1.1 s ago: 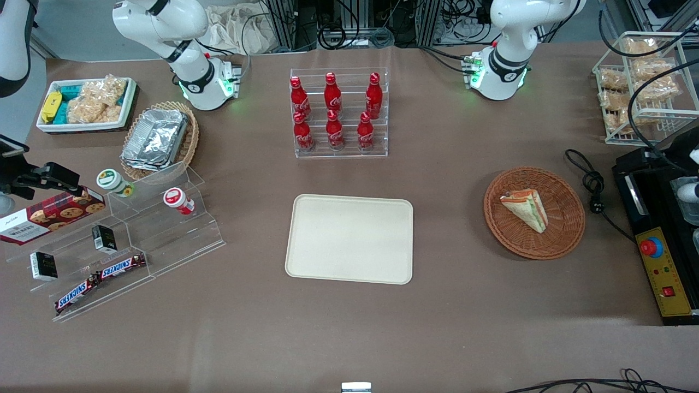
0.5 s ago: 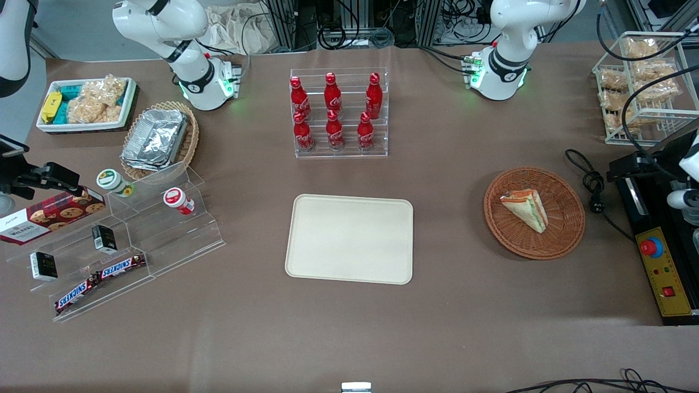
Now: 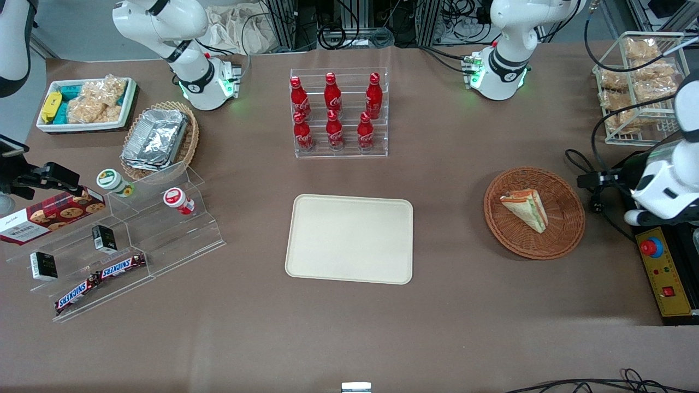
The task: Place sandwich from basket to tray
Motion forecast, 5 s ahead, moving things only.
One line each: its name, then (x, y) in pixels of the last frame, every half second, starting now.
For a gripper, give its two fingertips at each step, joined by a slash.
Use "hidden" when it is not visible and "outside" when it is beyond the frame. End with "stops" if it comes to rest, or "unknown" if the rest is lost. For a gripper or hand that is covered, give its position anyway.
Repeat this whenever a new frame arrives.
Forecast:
wrapped triangular sandwich: (526, 209) (526, 209) (526, 209) (526, 209) (526, 209) (526, 209) (510, 208) (456, 212) (412, 237) (397, 246) (395, 244)
gripper: (578, 185)/(615, 180) (552, 201)/(582, 188) (539, 210)/(561, 192) (531, 218)/(551, 199) (526, 216)/(542, 200) (527, 206)/(531, 203) (523, 207)/(526, 204) (453, 203)/(457, 202) (407, 228)/(411, 228) (393, 240)/(400, 241) (393, 231)/(420, 230)

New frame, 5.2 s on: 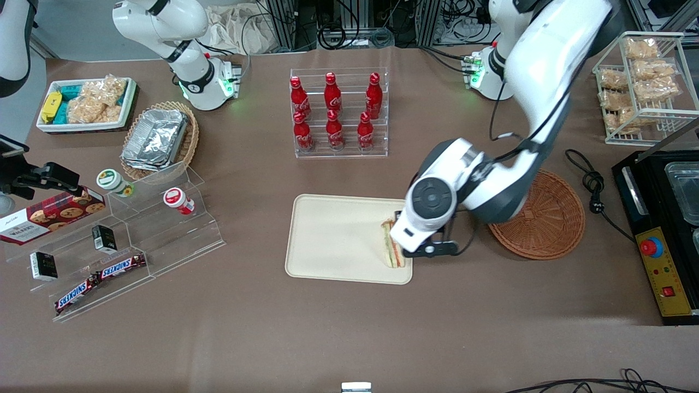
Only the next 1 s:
gripper: (410, 222)/(443, 219) (489, 196)/(529, 185) (542, 191)/(586, 185)

